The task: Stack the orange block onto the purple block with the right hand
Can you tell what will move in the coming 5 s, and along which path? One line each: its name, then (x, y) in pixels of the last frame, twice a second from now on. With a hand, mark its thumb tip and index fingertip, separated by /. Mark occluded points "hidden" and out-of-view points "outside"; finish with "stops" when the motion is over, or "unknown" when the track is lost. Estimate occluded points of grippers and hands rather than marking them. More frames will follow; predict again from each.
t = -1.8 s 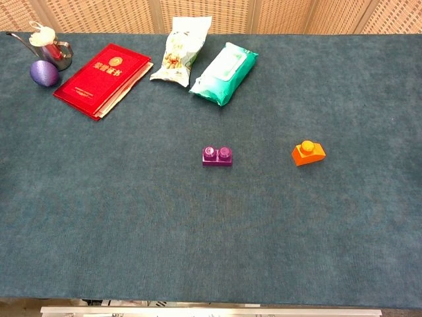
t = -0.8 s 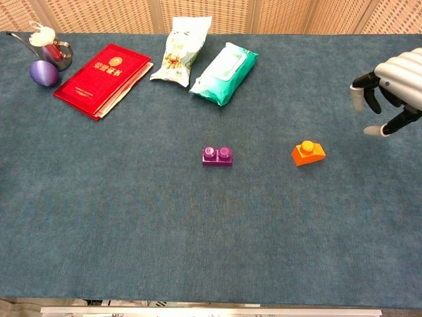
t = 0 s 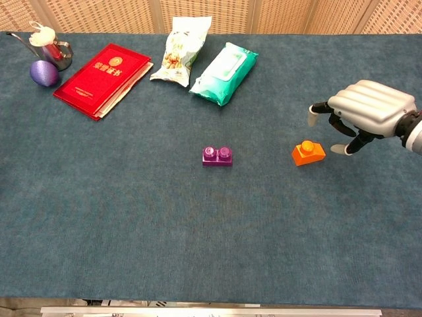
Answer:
orange block: (309, 153) (309, 153) (305, 152) (286, 144) (257, 136) (240, 137) (229, 144) (221, 145) (217, 142) (218, 144) (220, 147)
right robot hand: (333, 149)/(311, 125) (323, 155)/(305, 134) (313, 158)/(298, 141) (295, 150)/(282, 133) (266, 143)/(253, 125) (247, 144)/(237, 125) (236, 152)/(229, 131) (227, 153)/(220, 132) (221, 149)/(212, 128) (222, 151)/(212, 129) (223, 154)/(214, 133)

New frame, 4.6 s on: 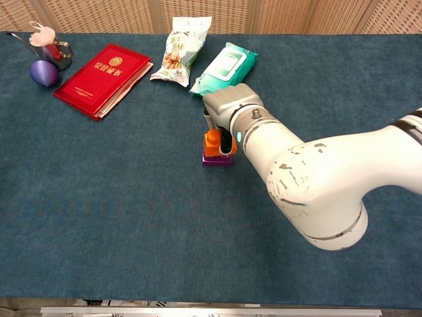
orange block: (219, 144) (221, 147) (221, 146) (223, 147) (222, 148) (219, 148) (218, 151) (220, 152) (220, 154) (219, 156) (218, 157)
right robot hand: (222, 151)/(212, 129) (223, 155)/(214, 133) (224, 154)/(214, 132) (225, 156)/(216, 134) (223, 157)/(215, 135) (221, 157)/(214, 135) (220, 159)/(213, 137) (220, 161)/(213, 140) (220, 162)/(213, 141) (218, 164)/(211, 142) (228, 146)/(214, 108)

